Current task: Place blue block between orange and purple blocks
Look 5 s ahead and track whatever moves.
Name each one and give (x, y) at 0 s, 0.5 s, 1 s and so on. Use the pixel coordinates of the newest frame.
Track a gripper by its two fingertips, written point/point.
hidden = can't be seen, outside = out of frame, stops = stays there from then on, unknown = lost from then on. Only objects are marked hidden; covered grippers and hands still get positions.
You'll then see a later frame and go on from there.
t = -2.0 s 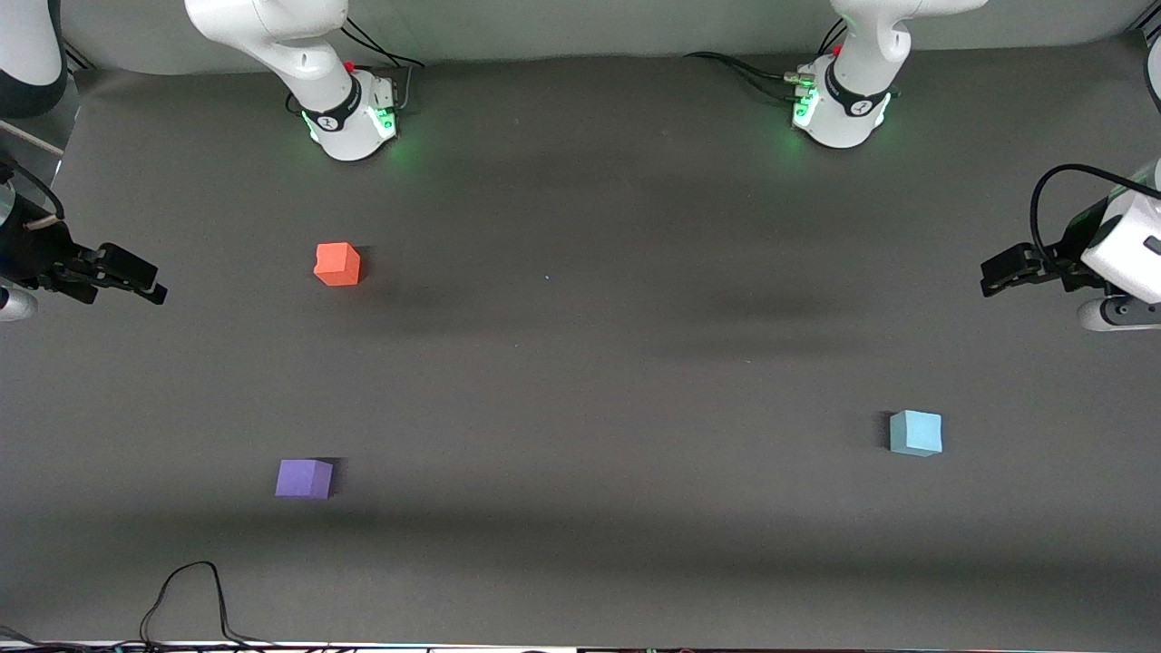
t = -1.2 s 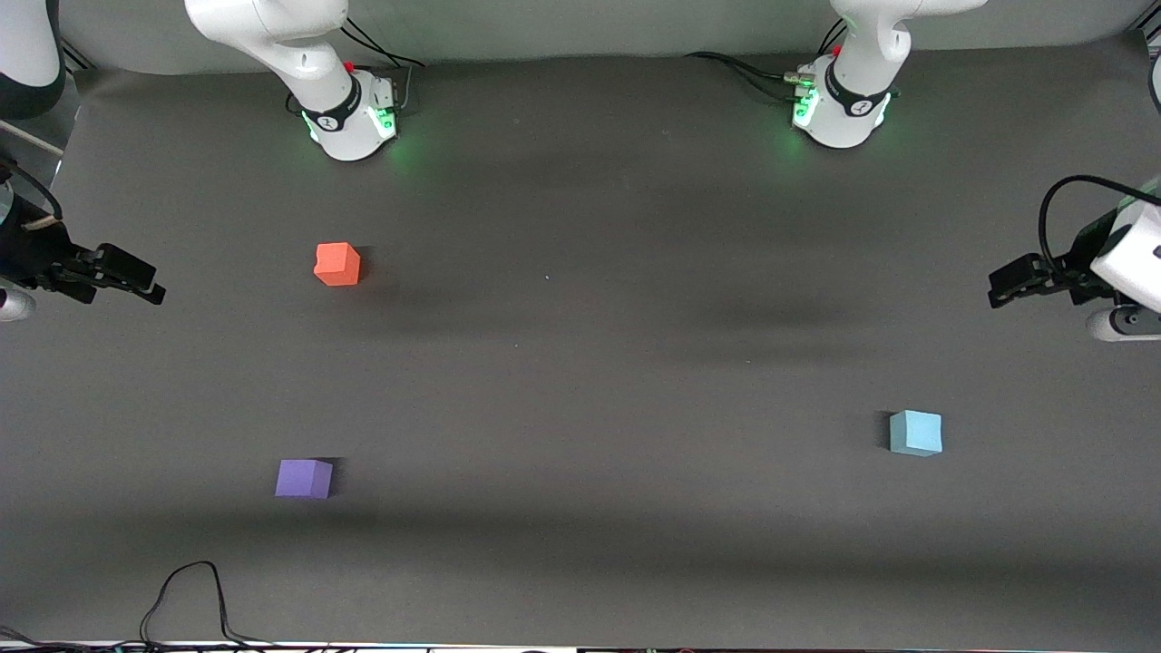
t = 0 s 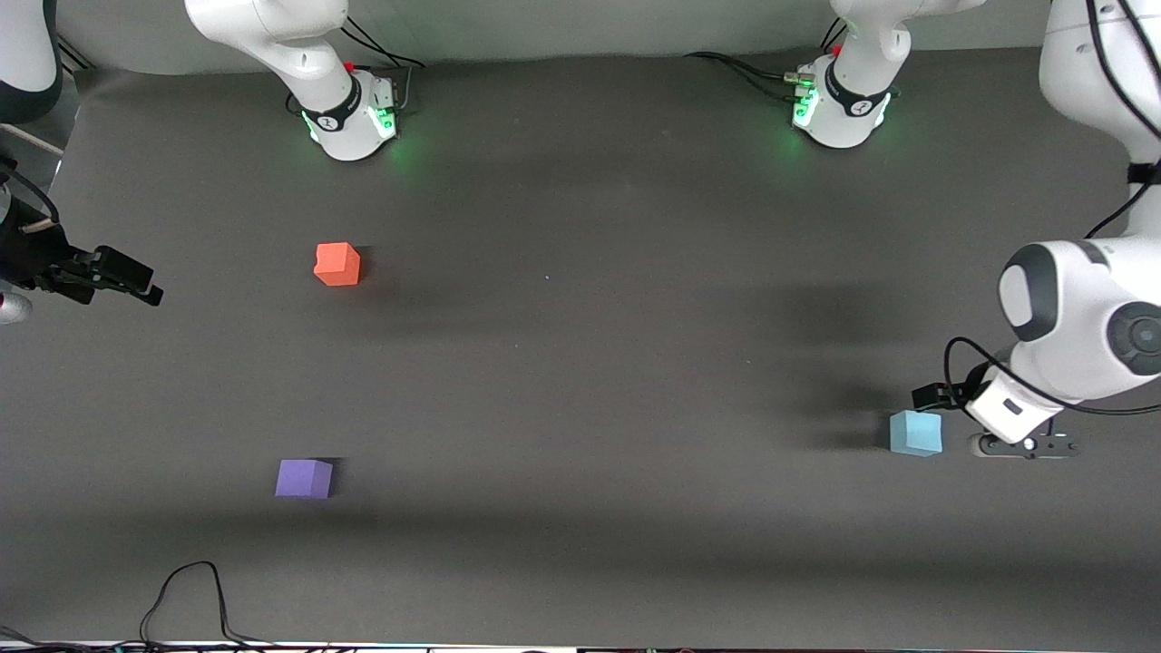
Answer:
light blue block: (916, 432) (916, 432) (916, 432) (916, 432) (915, 433) (925, 425) (961, 398) (877, 361) (724, 317) (575, 292) (534, 289)
robot's left gripper: (919, 408)/(975, 408) (899, 421)/(952, 423) (891, 424)/(942, 426) (891, 427)/(942, 429) (900, 432)/(930, 433) (902, 434)/(931, 435) (934, 409)/(966, 410) (919, 370)/(956, 367) (708, 328)/(743, 321) (545, 279)/(575, 273) (517, 288)/(543, 284)

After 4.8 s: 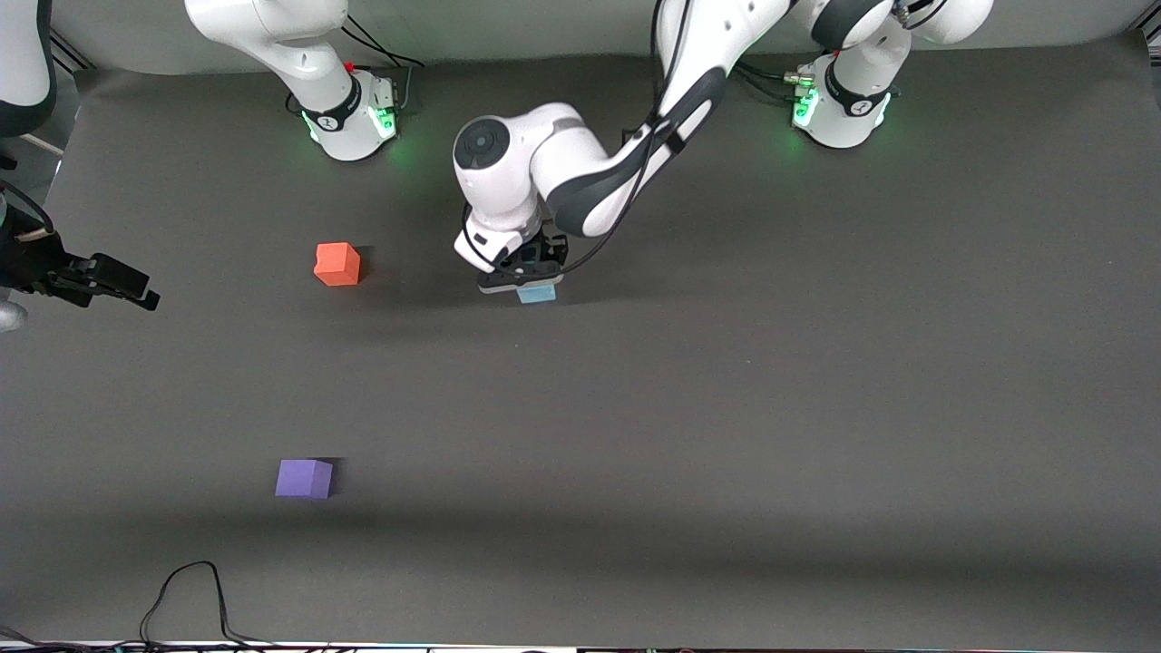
light blue block: (535, 281) (533, 298) (533, 299) (533, 299) (533, 299) (533, 299) (533, 299) (533, 299) (533, 299) (531, 300) (487, 319)
robot's left gripper: (519, 276)/(546, 272) (518, 295)/(543, 291) (511, 300)/(553, 293) (511, 315)/(559, 305) (658, 371)/(716, 355) (894, 372)/(956, 359) (968, 336)/(1036, 327) (993, 304)/(1065, 296) (1002, 294)/(1077, 287) stops
robot's right gripper: (92, 301)/(153, 304) (112, 318)/(171, 322) (126, 330)/(185, 333) (143, 332)/(202, 333) (180, 321)/(241, 318) (338, 309)/(398, 300) (447, 302)/(503, 292) (492, 307)/(541, 299) (511, 312)/(556, 303) (515, 313)/(547, 307) (497, 323)/(525, 320)

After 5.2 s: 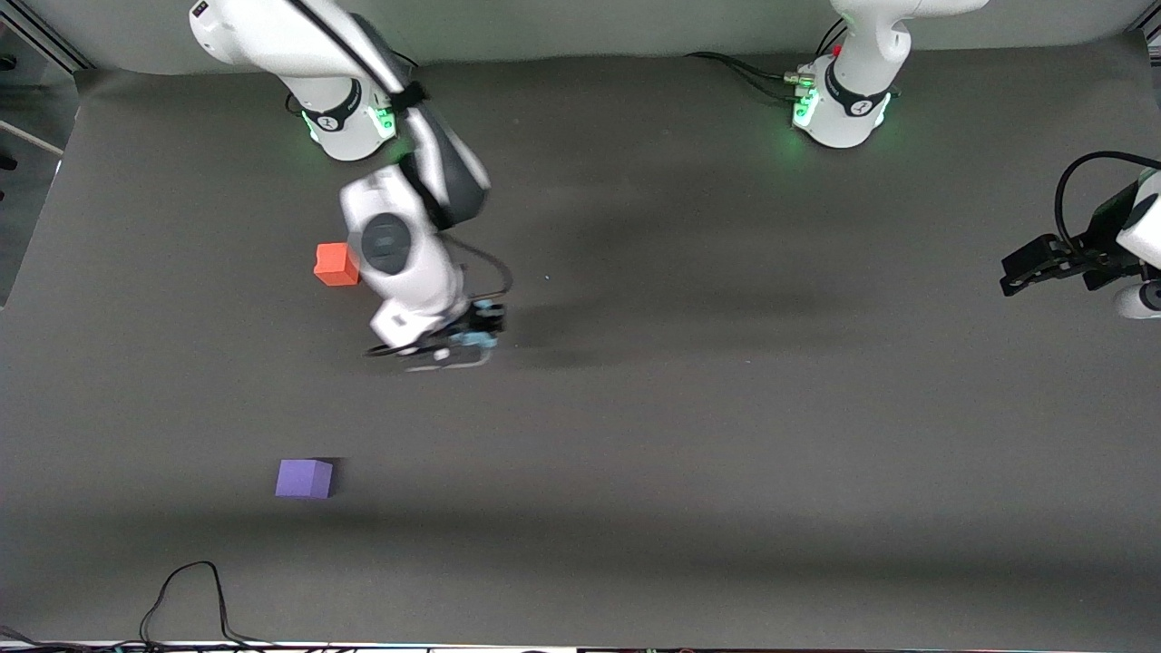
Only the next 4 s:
light blue block: (473, 325) (350, 352) (286, 358) (320, 365) stops
robot's right gripper: (462, 335)/(491, 333) (333, 365)/(363, 364) (274, 369)/(303, 366) (307, 374)/(333, 371) (312, 374)/(336, 372) (304, 374)/(342, 370) (298, 379)/(341, 372) (250, 360)/(299, 344) (173, 311)/(234, 295)

